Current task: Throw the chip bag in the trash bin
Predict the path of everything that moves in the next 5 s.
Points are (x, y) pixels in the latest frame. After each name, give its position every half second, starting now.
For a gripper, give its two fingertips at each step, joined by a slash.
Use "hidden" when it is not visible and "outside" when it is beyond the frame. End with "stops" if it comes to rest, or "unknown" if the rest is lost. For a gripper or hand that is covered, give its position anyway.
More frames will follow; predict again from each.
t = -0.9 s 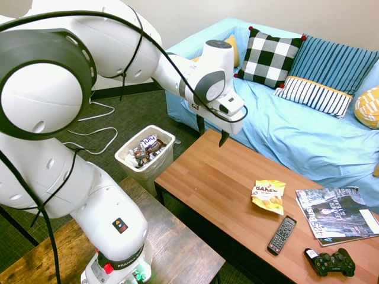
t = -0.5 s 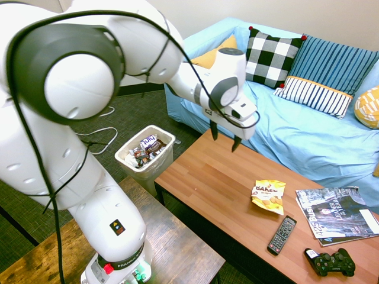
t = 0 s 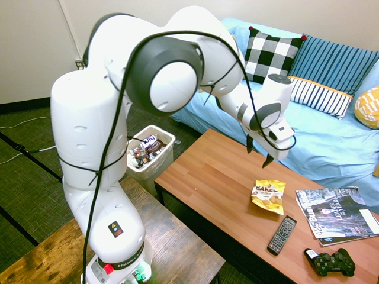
yellow chip bag: (268, 196) (268, 196) (268, 196) (268, 196) (269, 195) (269, 194) (254, 176) (231, 149) (209, 122) (169, 110) (144, 121)
gripper: (265, 166)/(252, 152) (274, 182)/(265, 168) (277, 191)/(269, 177) (277, 196)/(269, 183) (274, 196)/(268, 184) (272, 194)/(268, 187) (272, 189)/(271, 188) (273, 160)/(273, 160) (223, 118)/(223, 118) (168, 105)/(168, 105) (144, 118)/(144, 118)

